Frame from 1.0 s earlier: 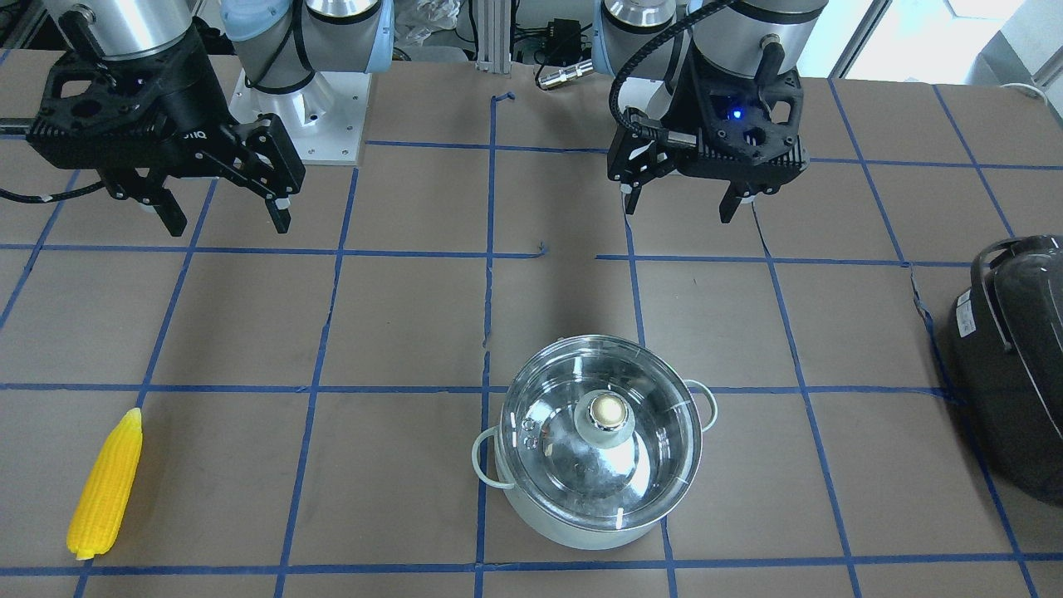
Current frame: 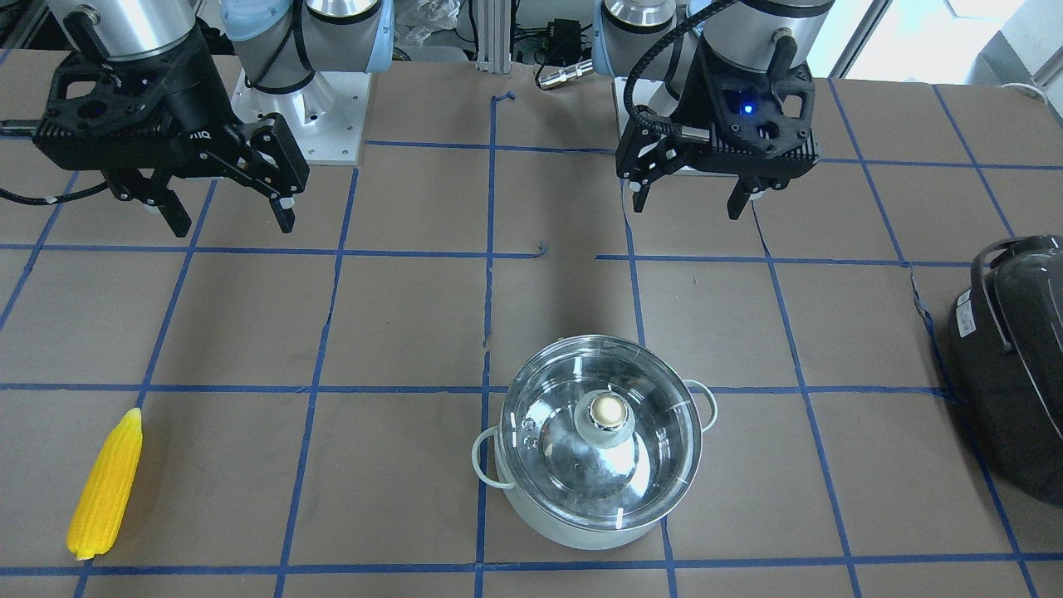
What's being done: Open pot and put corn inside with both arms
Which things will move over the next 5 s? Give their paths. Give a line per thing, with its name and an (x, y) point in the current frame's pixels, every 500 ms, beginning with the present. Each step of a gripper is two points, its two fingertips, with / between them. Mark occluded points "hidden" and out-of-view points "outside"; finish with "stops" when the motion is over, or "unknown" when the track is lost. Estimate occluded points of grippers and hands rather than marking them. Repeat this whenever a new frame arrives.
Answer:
yellow corn cob: (106, 483) (106, 483) (106, 483) (106, 483) (106, 483) (106, 483) (106, 483) (106, 483) (105, 483) (105, 479) (241, 460)
glass pot lid: (600, 430) (600, 430) (600, 430) (600, 430) (600, 430) (600, 429) (600, 429) (702, 437) (804, 427) (823, 420) (807, 410)
robot's left gripper: (726, 214)/(639, 208) (730, 214)/(643, 208) (728, 262)/(644, 259) (696, 349)/(617, 349) (655, 401)/(580, 401) (641, 415)/(570, 414) (625, 419)/(585, 419) (700, 424)/(657, 424) (831, 419)/(792, 415) (853, 414)/(819, 407) (829, 405)/(797, 399)
robot's right gripper: (287, 229)/(191, 233) (292, 231)/(197, 235) (292, 233)/(197, 236) (242, 274)/(149, 273) (139, 388)/(69, 386) (104, 465)/(39, 465) (112, 508)/(53, 511) (132, 498)/(75, 501) (123, 492)/(89, 494) (114, 490)/(87, 491) (244, 467)/(216, 471)

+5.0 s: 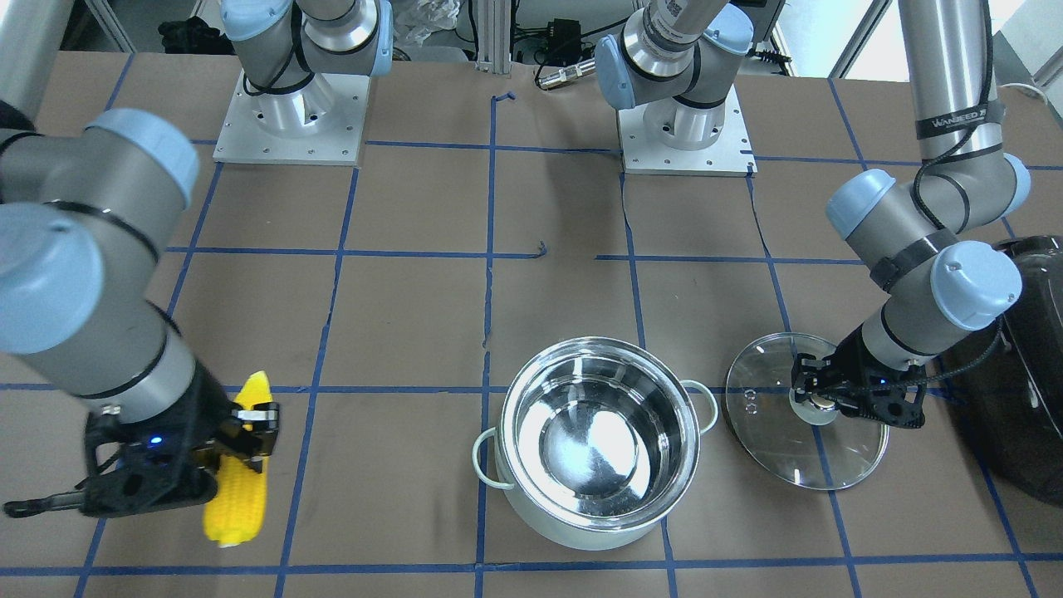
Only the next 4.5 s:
yellow corn cob: (241, 460) (447, 419) (539, 406) (617, 399) (610, 423) (602, 438) (592, 442) (583, 445) stops
robot's left gripper: (829, 405)/(797, 399) (856, 406)/(795, 394) (876, 366)/(807, 349) (862, 292)/(780, 278) (807, 249)/(723, 241) (795, 240)/(711, 234) (794, 239)/(710, 233) (789, 238)/(706, 233) (761, 232)/(677, 228) (762, 228)/(677, 223)
robot's right gripper: (244, 467)/(216, 471) (481, 409)/(453, 410) (617, 372)/(590, 372) (626, 404)/(602, 406) (616, 431)/(592, 433) (618, 434)/(586, 436) (616, 436)/(551, 437) (528, 432)/(451, 432) (336, 373)/(251, 380) (294, 215)/(204, 224)

